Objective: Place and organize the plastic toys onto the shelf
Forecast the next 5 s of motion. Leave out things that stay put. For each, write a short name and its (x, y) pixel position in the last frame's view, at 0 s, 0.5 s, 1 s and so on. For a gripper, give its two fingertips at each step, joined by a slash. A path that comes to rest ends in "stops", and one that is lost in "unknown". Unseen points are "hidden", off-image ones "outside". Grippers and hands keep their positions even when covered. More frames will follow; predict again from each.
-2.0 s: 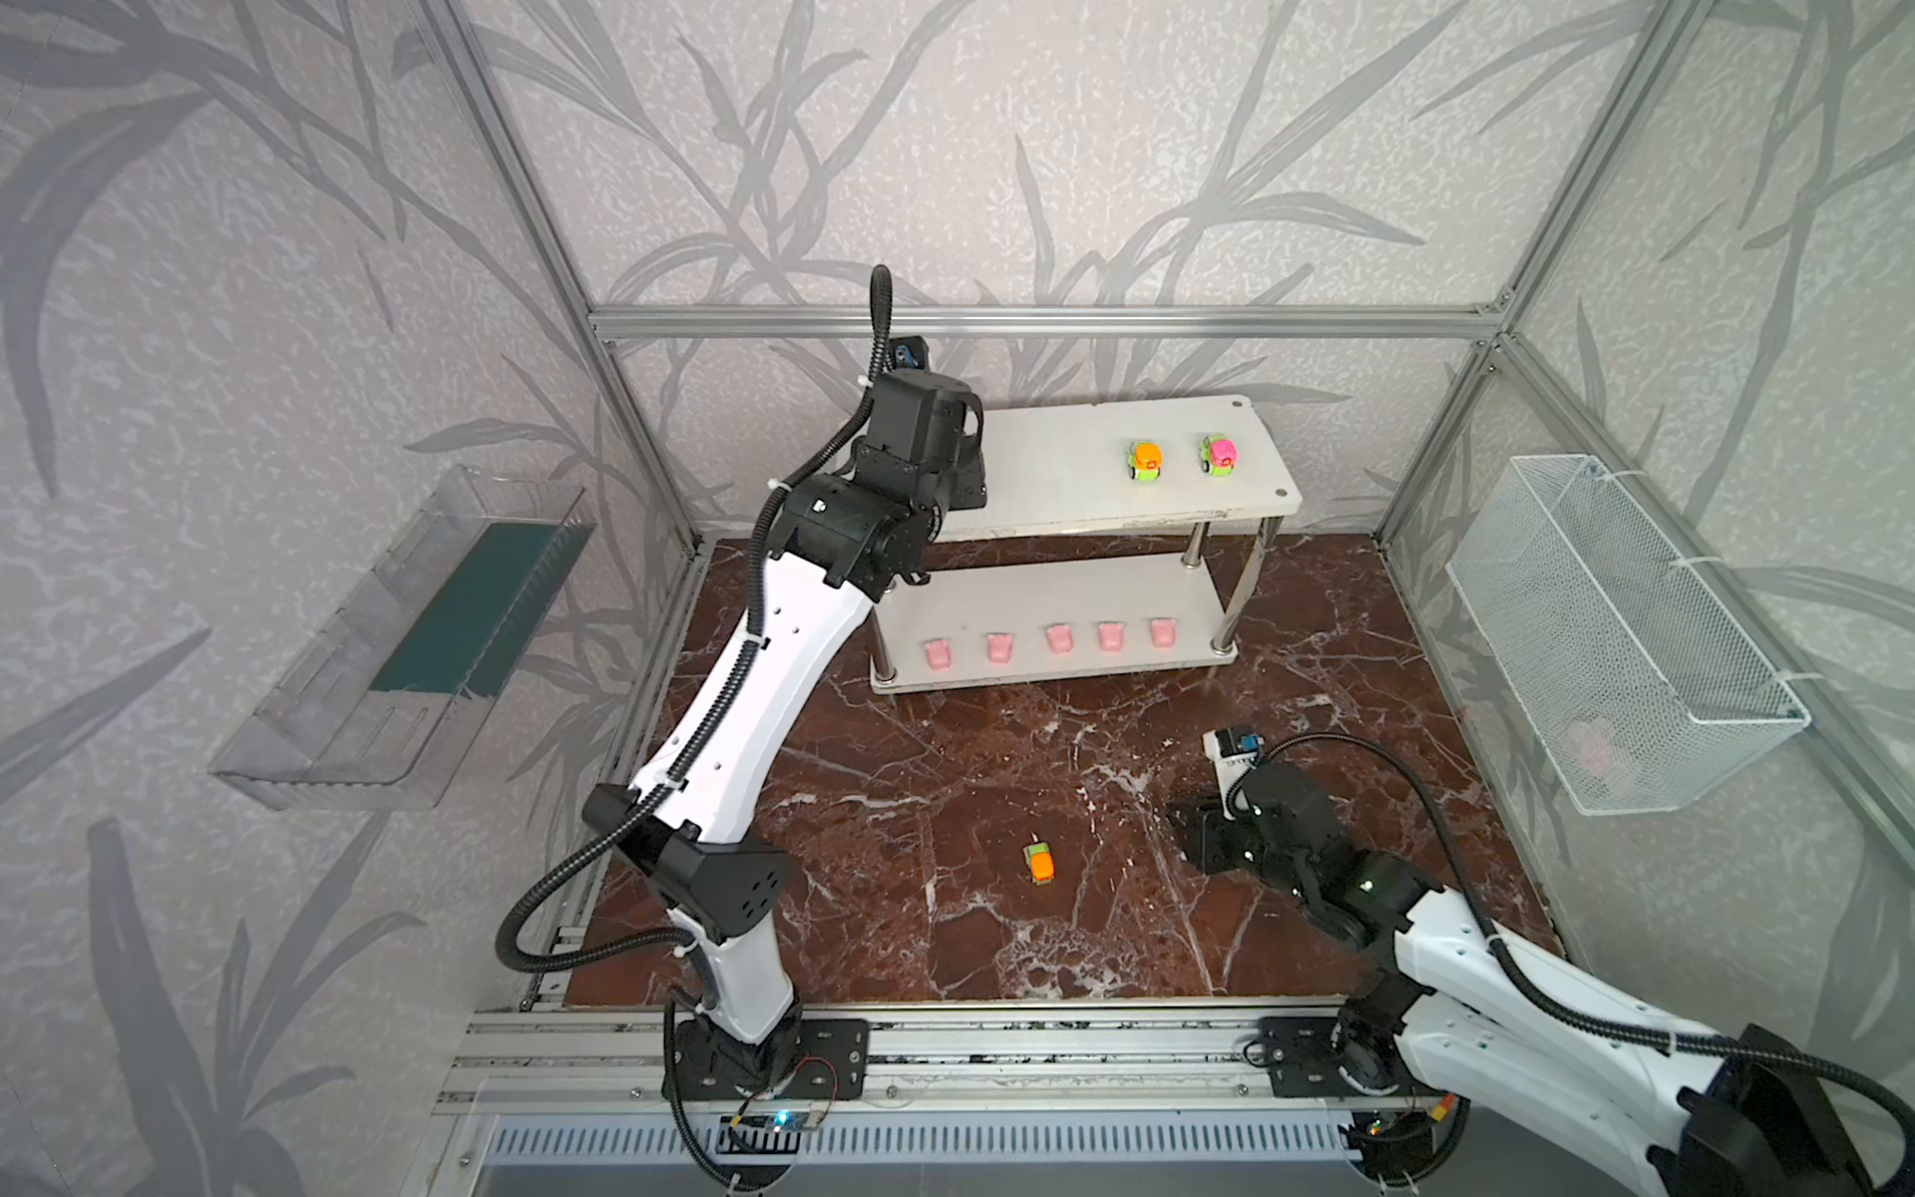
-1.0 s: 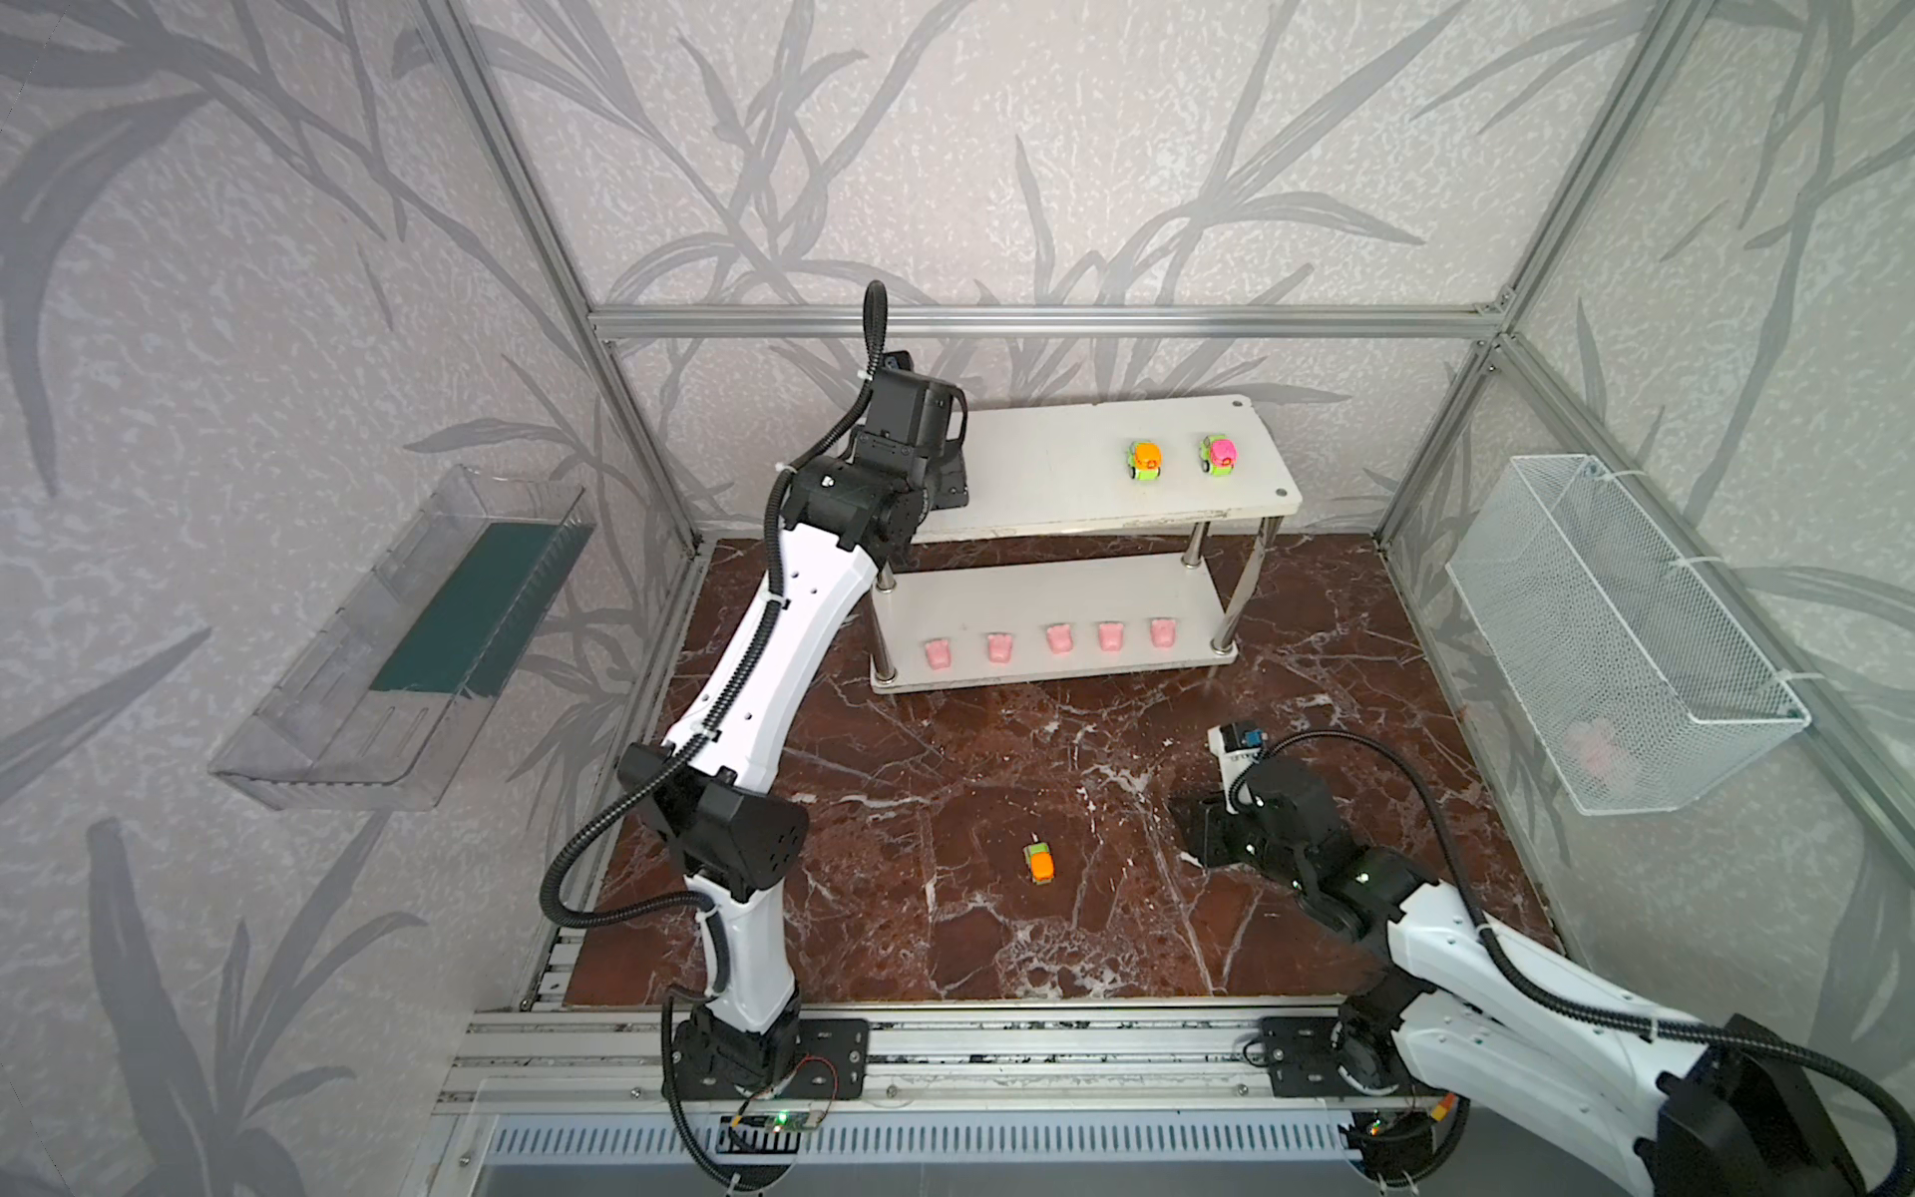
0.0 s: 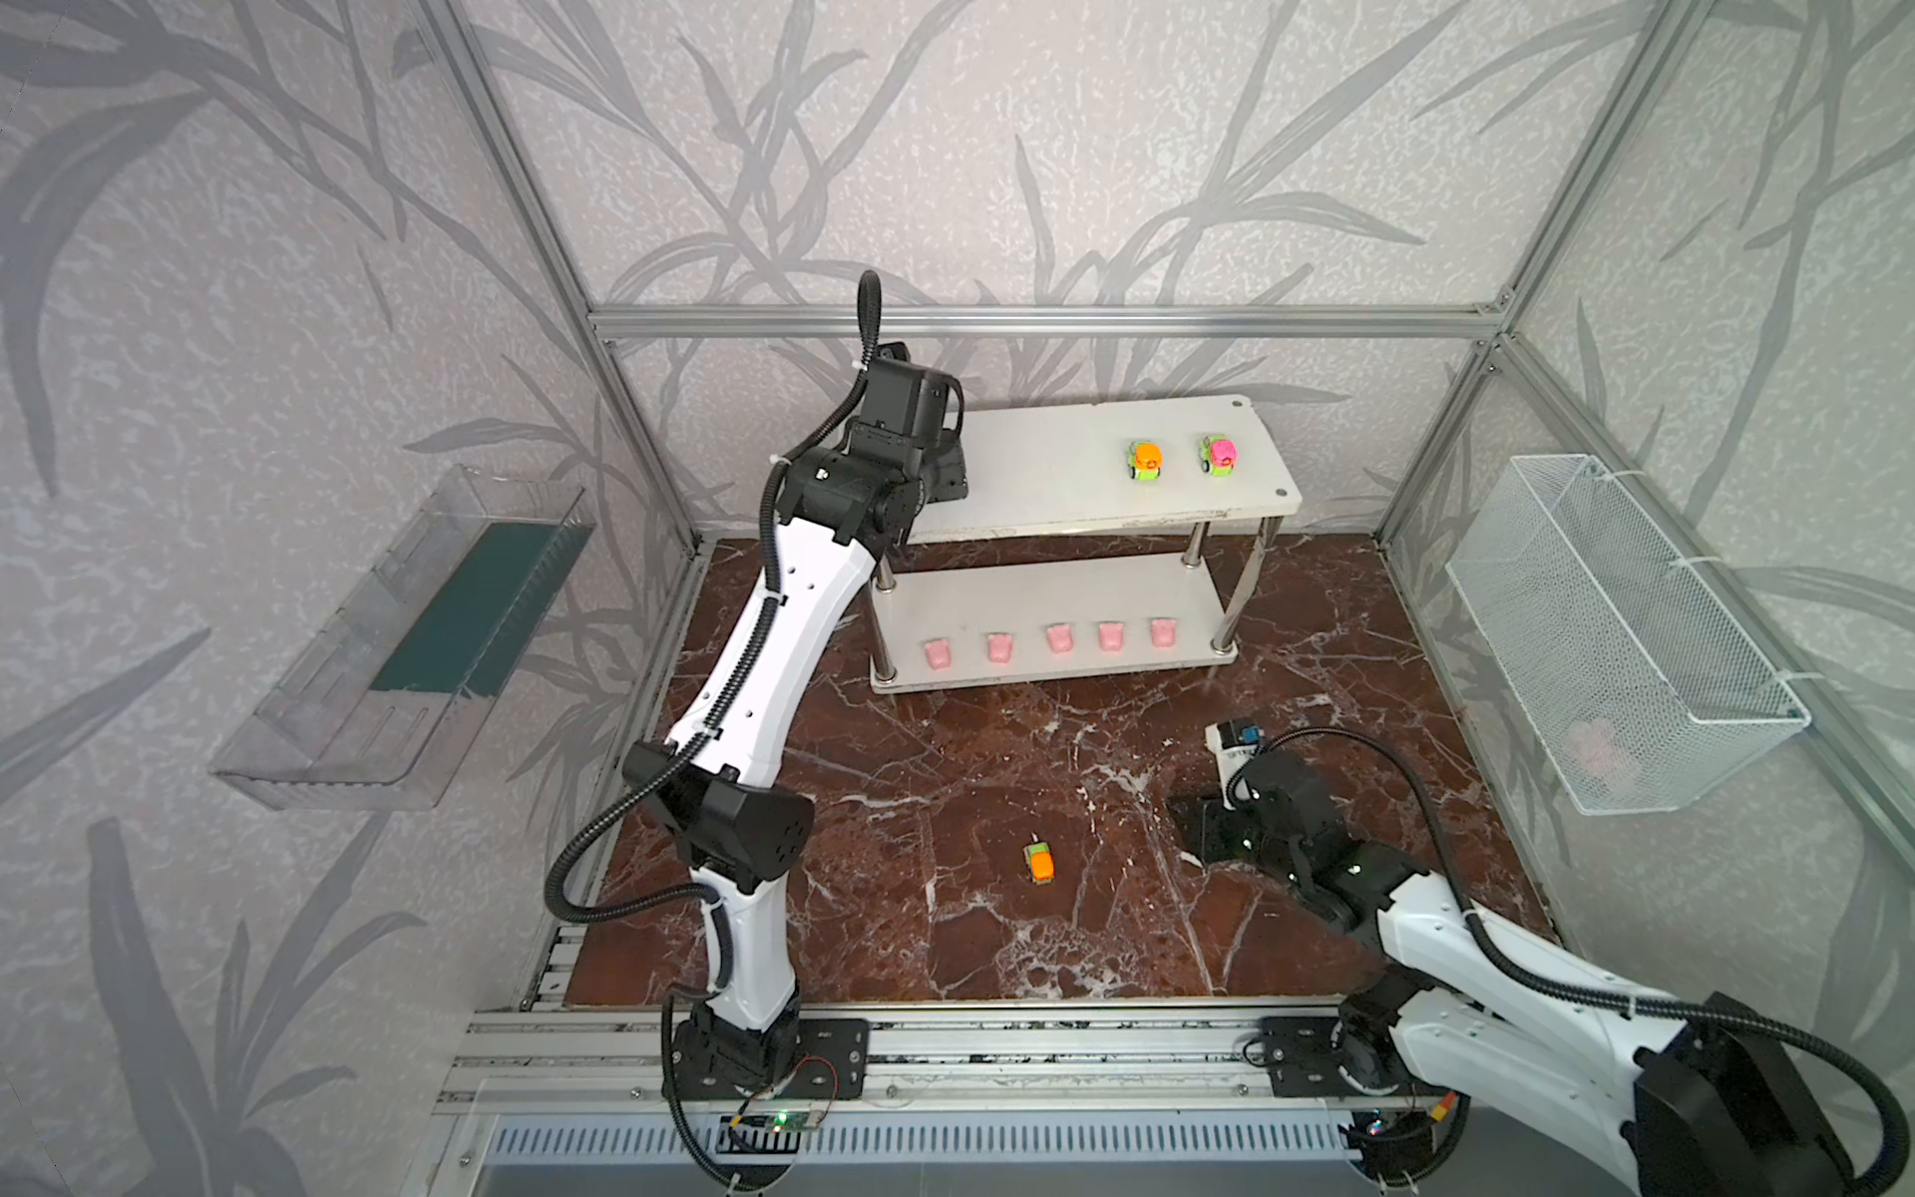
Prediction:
left gripper: (901, 467)/(943, 467) (862, 470)/(907, 470) (868, 661)/(916, 661) (952, 814)/(999, 814) (1014, 841)/(1062, 841) (1018, 848)/(1064, 847) (1020, 856)/(1063, 853) (1021, 859)/(1061, 856) (1023, 859)/(1059, 856) (1025, 859)/(1057, 856) (1021, 793)/(1051, 791)

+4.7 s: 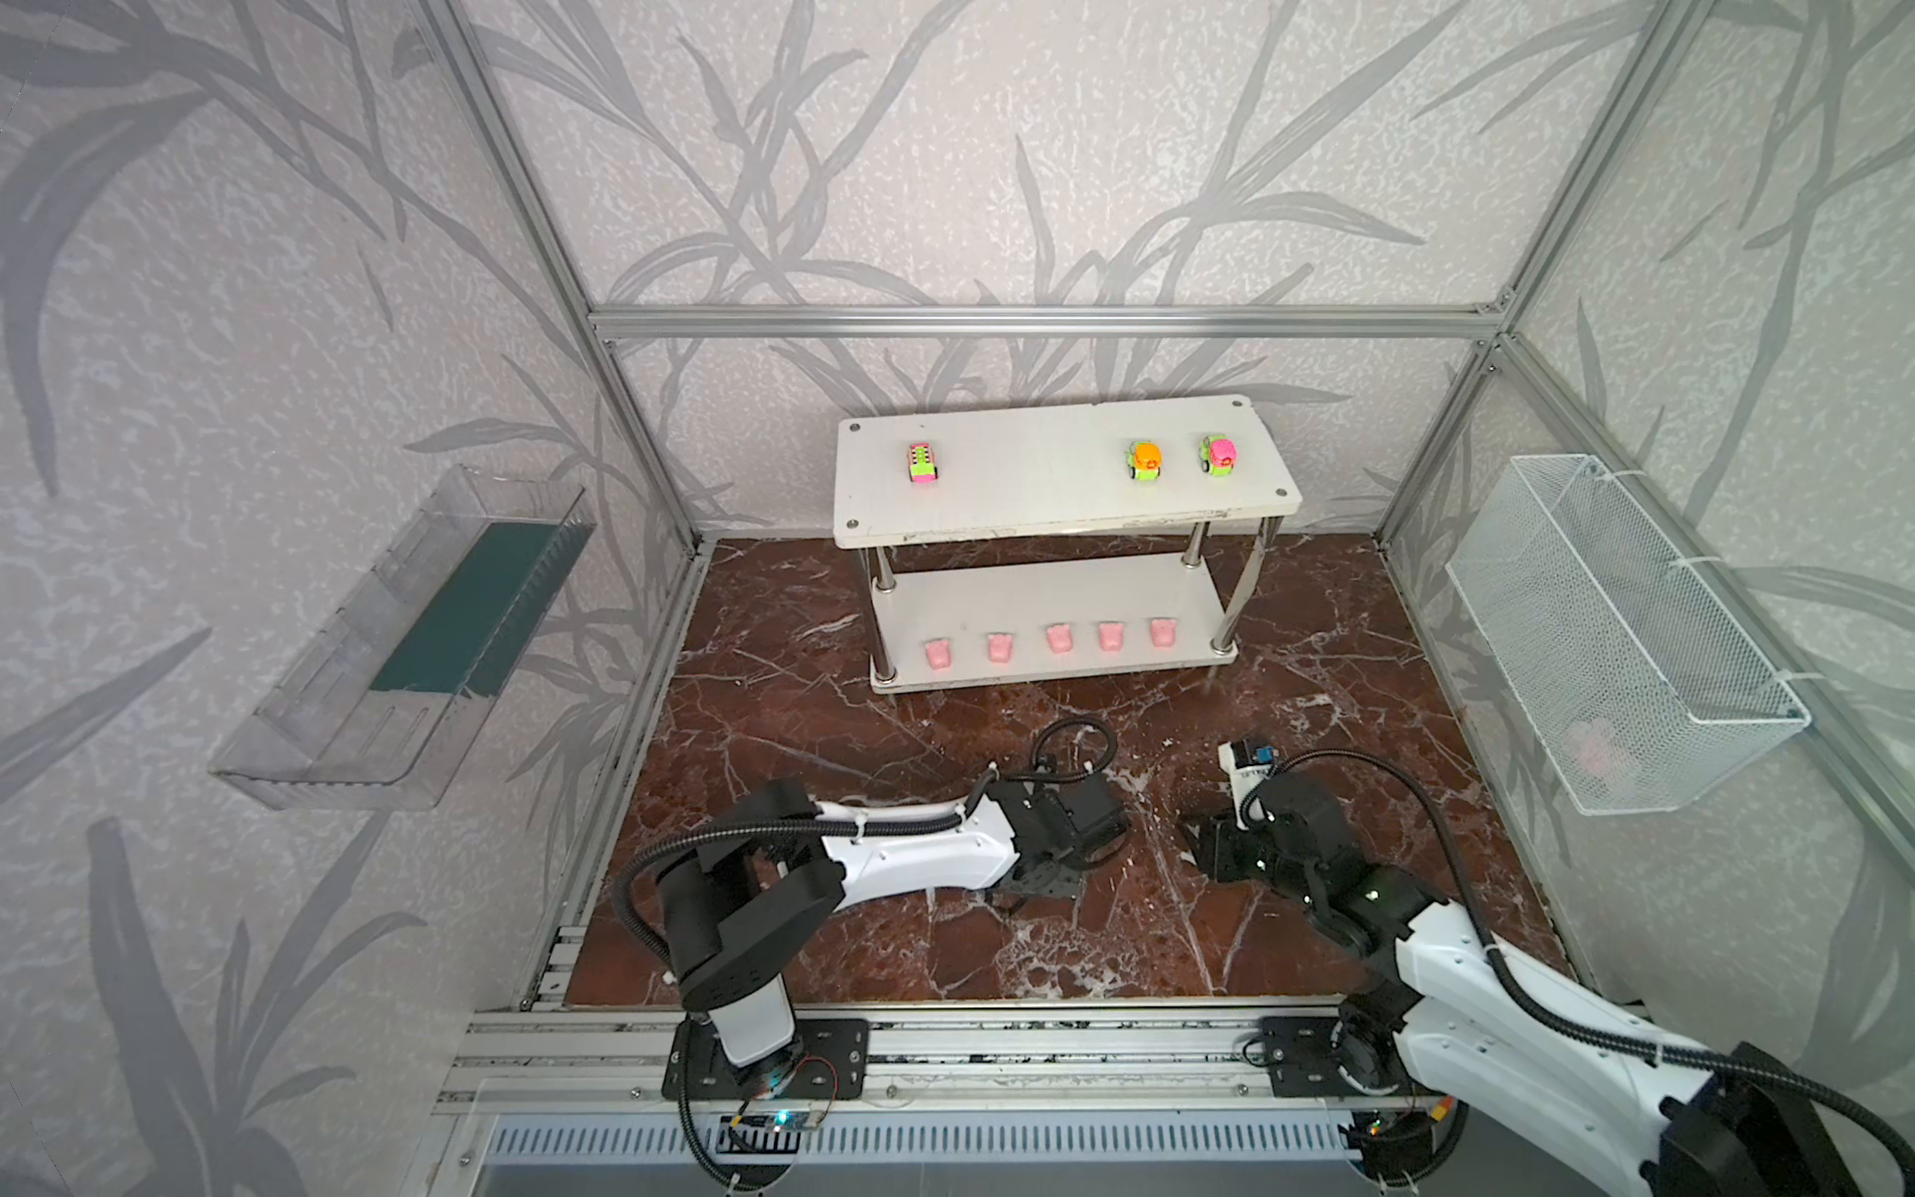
left gripper: (1026, 859)/(1056, 856) (1018, 749)/(1048, 747) (1009, 639)/(1039, 639) (1020, 549)/(1050, 549) (1019, 500)/(1048, 500) (1015, 484)/(1045, 484) stops

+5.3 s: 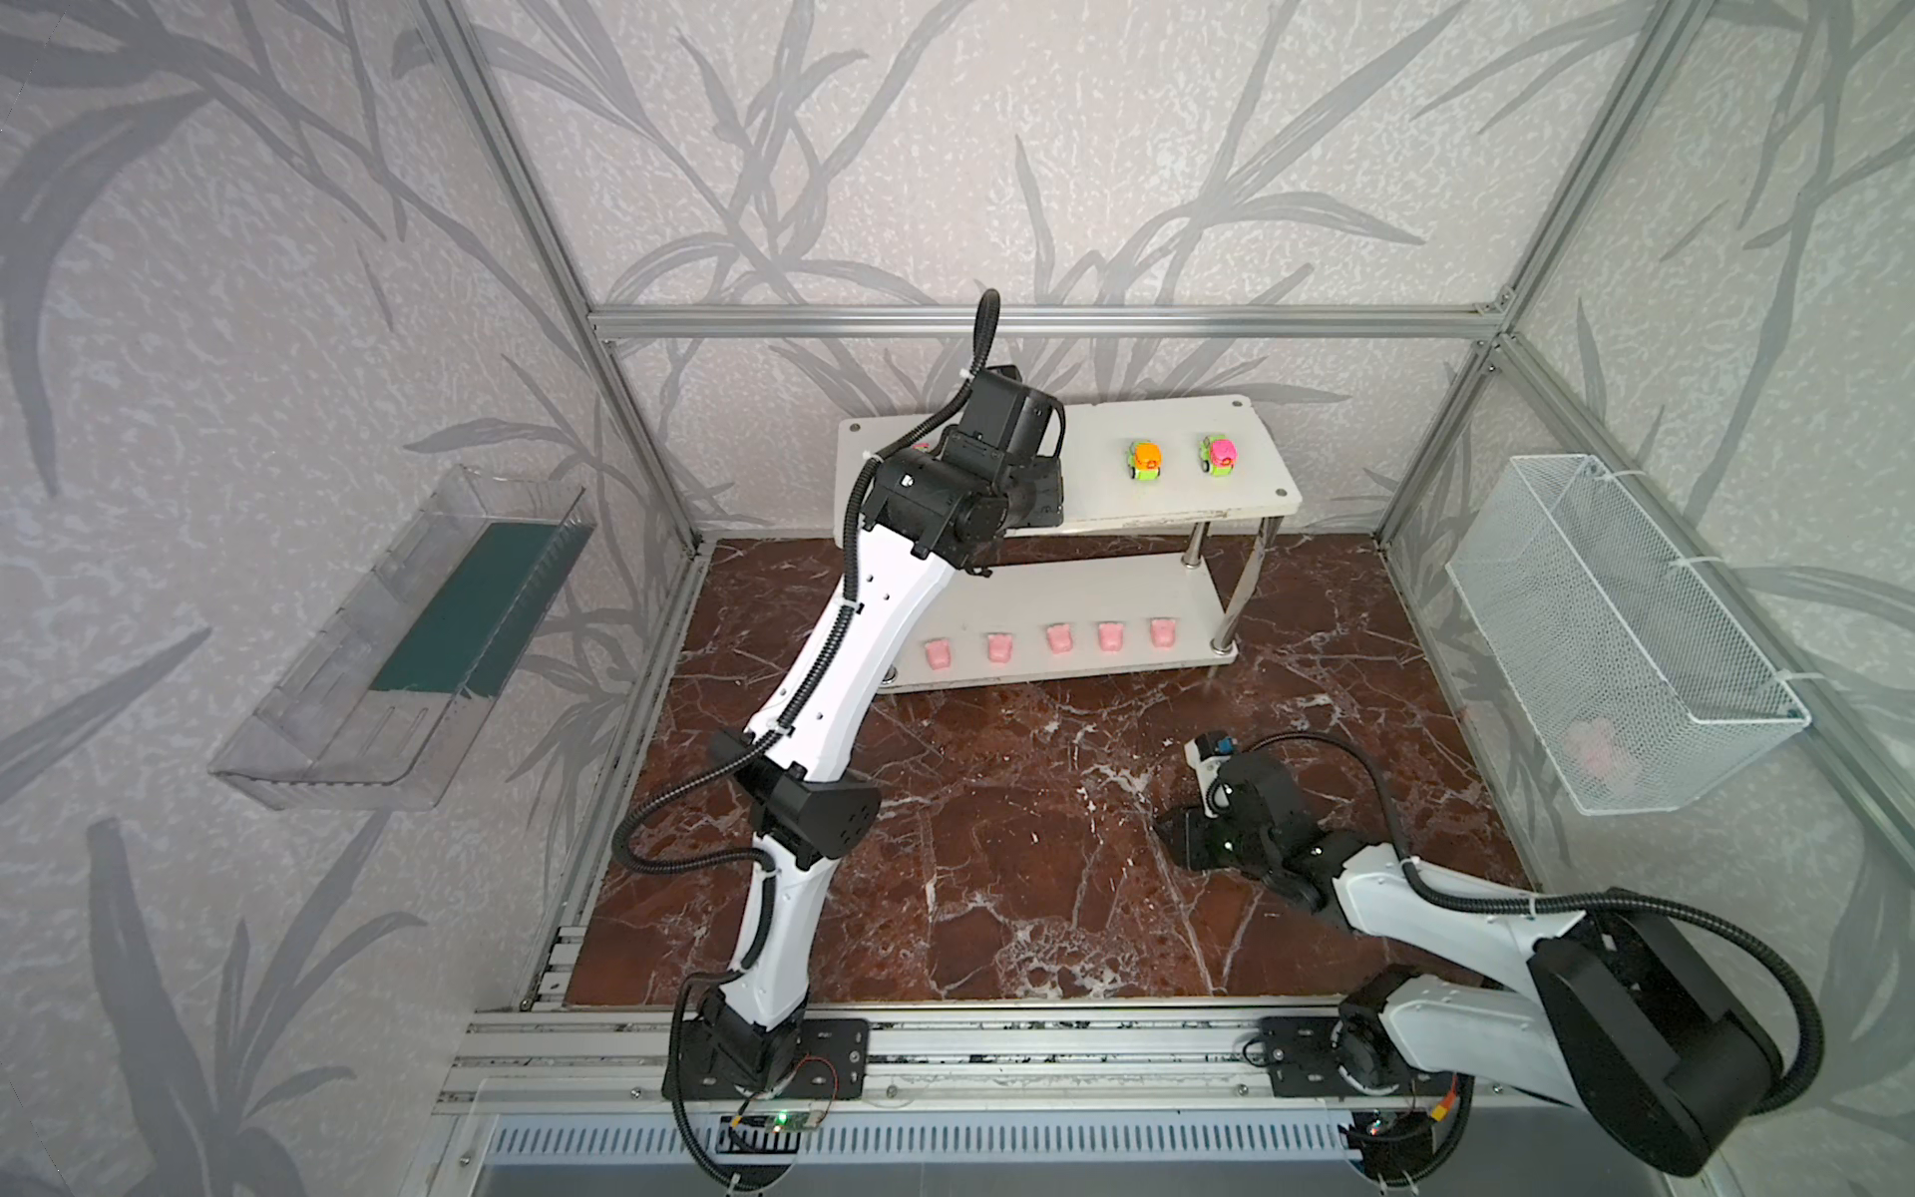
left gripper: (1014, 479)/(1044, 479) (1014, 479)/(1044, 479) (1014, 479)/(1044, 479) (1022, 476)/(1053, 476) (1019, 478)/(1056, 478) (1009, 492)/(1053, 492) (1018, 523)/(1063, 523) (971, 603)/(1016, 603) (798, 717)/(846, 716) (730, 750)/(782, 741) (733, 745)/(787, 736)
right gripper: (1161, 844)/(1158, 814) (1161, 844)/(1158, 814) (1158, 844)/(1155, 814) (1157, 841)/(1154, 811) (1155, 841)/(1152, 811) (1155, 841)/(1152, 811) (1155, 841)/(1152, 811) (1180, 833)/(1177, 803) (1245, 800)/(1246, 764) (1249, 765)/(1255, 732) (1254, 754)/(1266, 724)

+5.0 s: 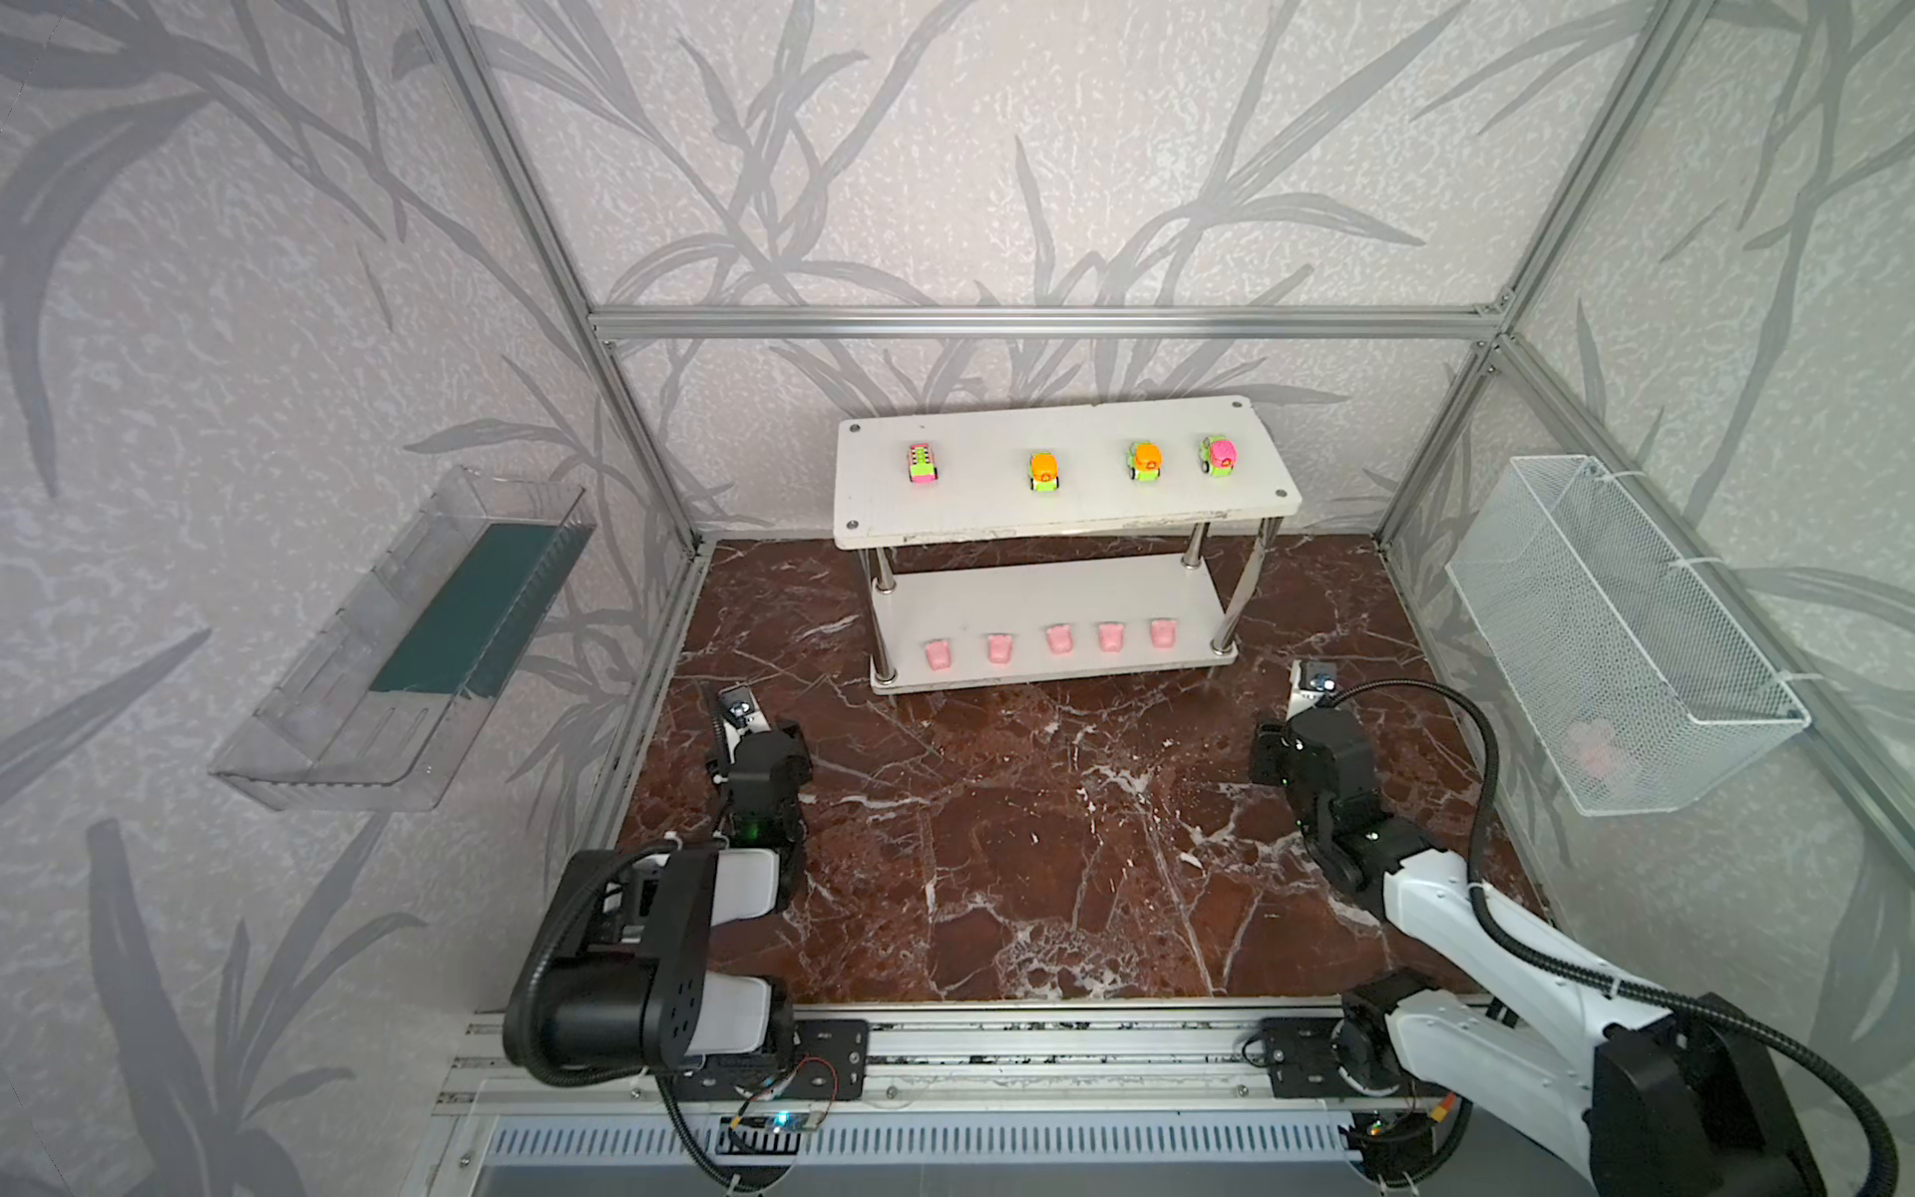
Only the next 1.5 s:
left gripper: (733, 745)/(787, 736) (736, 718)/(808, 700) stops

